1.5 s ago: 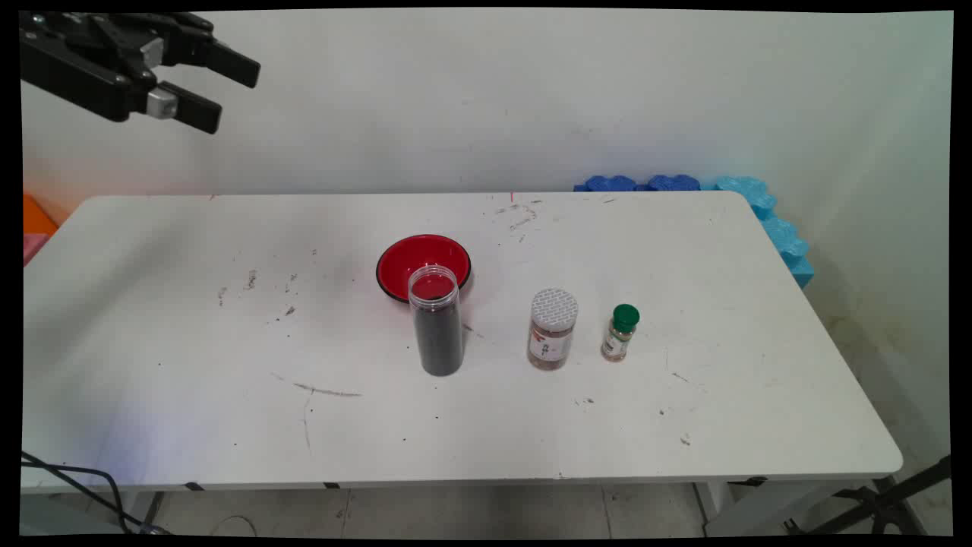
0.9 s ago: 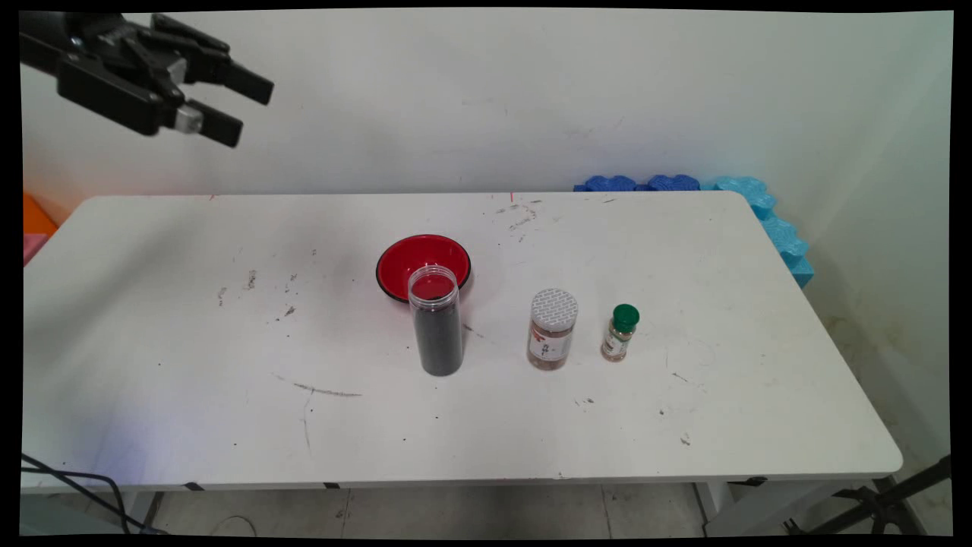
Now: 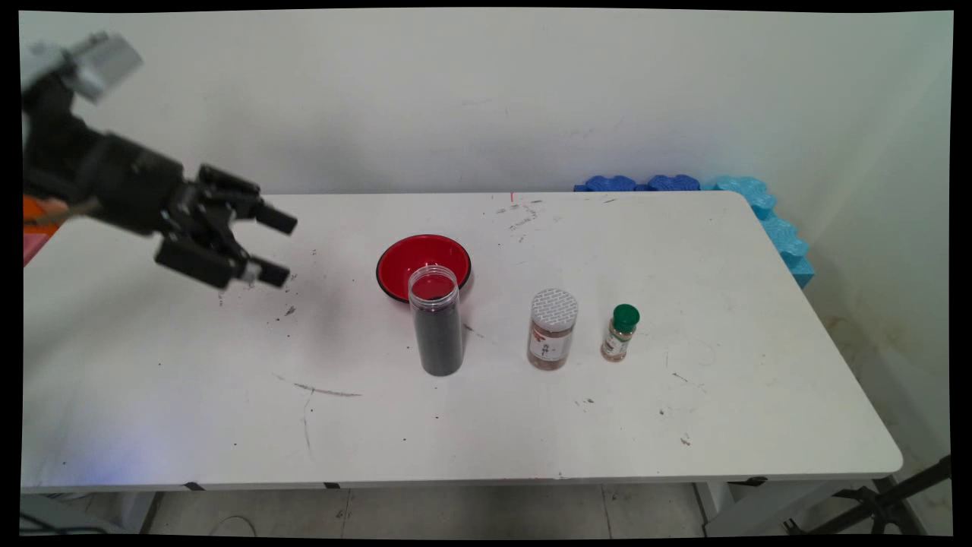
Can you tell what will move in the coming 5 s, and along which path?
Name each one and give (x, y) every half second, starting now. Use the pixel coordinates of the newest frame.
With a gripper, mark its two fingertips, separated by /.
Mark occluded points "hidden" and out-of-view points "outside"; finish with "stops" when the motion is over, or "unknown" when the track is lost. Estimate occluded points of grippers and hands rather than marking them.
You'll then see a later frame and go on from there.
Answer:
tall clear jar of black grains: (437, 321) (437, 321) (437, 321) (437, 321) (437, 321) (437, 321) (438, 319) (442, 313) (441, 302) (438, 286) (438, 272)
black robot gripper: (286, 278)/(295, 226) (328, 302)/(329, 250) (370, 326)/(364, 273) (401, 337)/(392, 286) (420, 337)/(411, 288) (433, 334)/(424, 285) (442, 326)/(434, 286) (447, 317)/(440, 280) (446, 302)/(441, 267) (442, 283)/(439, 252) (445, 260)/(438, 244)

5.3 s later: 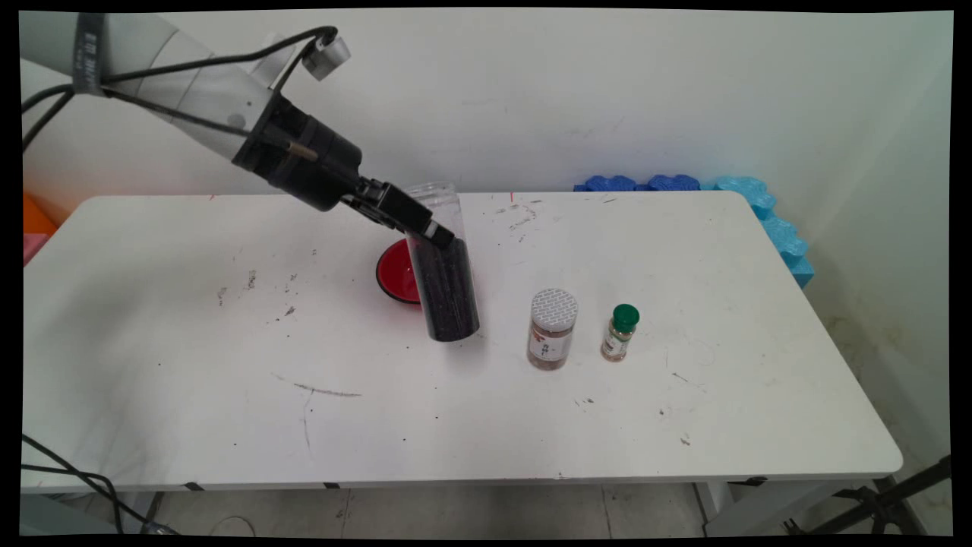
tall clear jar of black grains: (442, 263) (445, 260) (448, 263) (451, 266) (456, 269) (464, 272) (473, 271) (479, 268) (485, 264) (491, 261) (494, 258)
black robot gripper: (451, 242)/(439, 242) (453, 232)/(434, 245) (457, 232)/(428, 247) (460, 231)/(424, 250) (463, 234)/(425, 257) (469, 234)/(429, 263) (476, 233)/(439, 267) (481, 231)/(446, 266) (485, 228)/(453, 265) (489, 226)/(459, 264) (492, 224)/(462, 264)

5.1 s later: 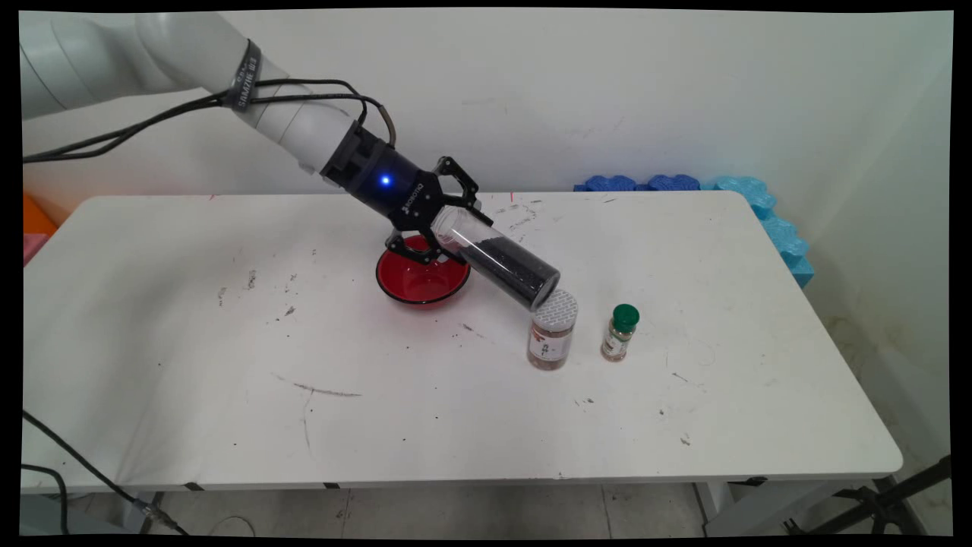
tall clear jar of black grains: (495, 257) (495, 256) (493, 254) (490, 250) (485, 243) (479, 235) (473, 227) (469, 220) (466, 211) (462, 207) (459, 207)
black robot gripper: (492, 223)/(463, 263) (491, 223)/(463, 263) (490, 222)/(463, 263) (486, 218)/(461, 259) (480, 212)/(457, 254) (473, 204)/(452, 247) (466, 198)/(447, 242) (461, 192)/(443, 236) (457, 184)/(440, 229) (451, 181)/(436, 225) (447, 179)/(433, 225)

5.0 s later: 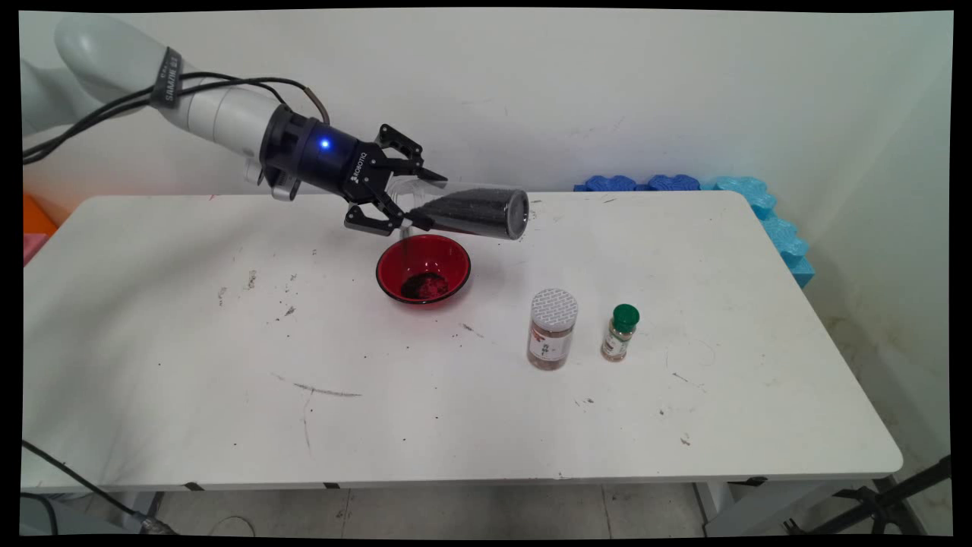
tall clear jar of black grains: (459, 207) (462, 203) (466, 198) (468, 193) (468, 191) (470, 191) (473, 192) (473, 196) (472, 203) (467, 211) (463, 217)
black robot gripper: (447, 179)/(433, 225) (452, 177)/(438, 222) (456, 172)/(443, 218) (456, 168)/(446, 214) (456, 167)/(447, 213) (457, 167)/(450, 213) (460, 169)/(453, 215) (462, 174)/(453, 219) (462, 178)/(450, 223) (459, 182)/(444, 226) (457, 185)/(439, 228)

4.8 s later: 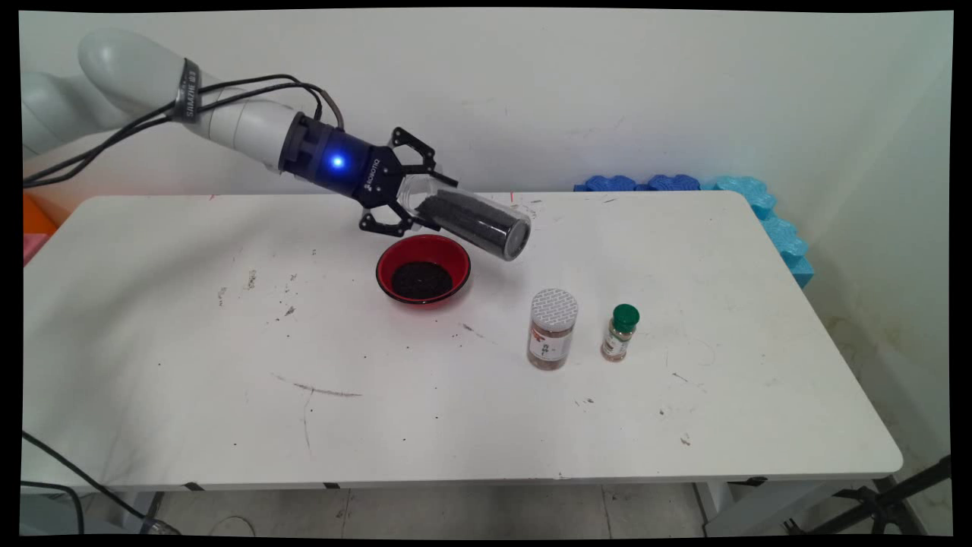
tall clear jar of black grains: (463, 216) (462, 220) (462, 223) (460, 224) (457, 224) (454, 225) (447, 220) (443, 214) (439, 217) (438, 235) (439, 259)
black robot gripper: (457, 184)/(440, 228) (458, 186)/(437, 229) (459, 188)/(434, 229) (458, 190)/(433, 227) (457, 192)/(431, 225) (454, 193)/(429, 222) (447, 193)/(427, 211) (442, 192)/(427, 200) (438, 204)/(430, 192) (436, 229)/(432, 202) (435, 260)/(434, 225)

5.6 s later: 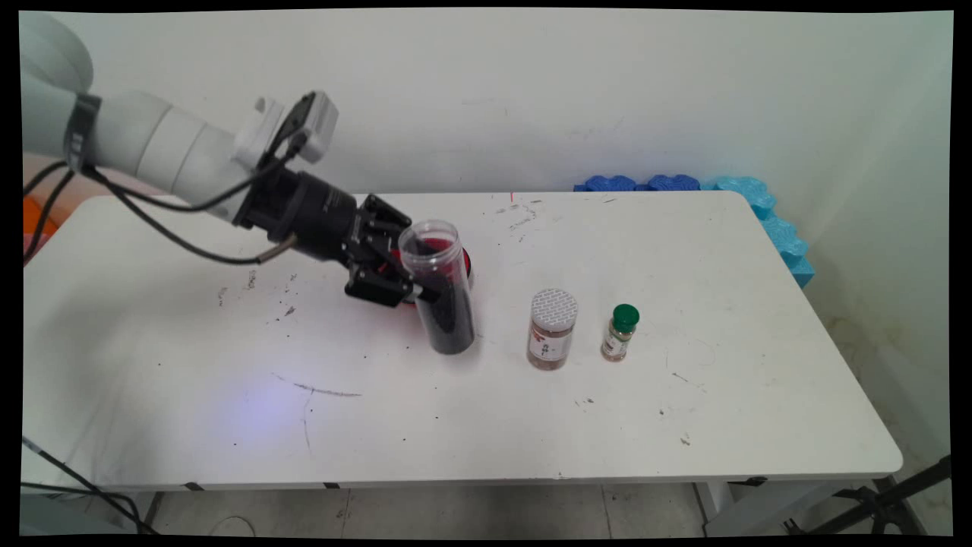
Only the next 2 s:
tall clear jar of black grains: (440, 287) (435, 313) (433, 336) (436, 343) (439, 346)
black robot gripper: (434, 296)/(436, 252) (433, 323)/(434, 279) (435, 345)/(435, 301) (439, 352)/(437, 308) (436, 360)/(437, 307)

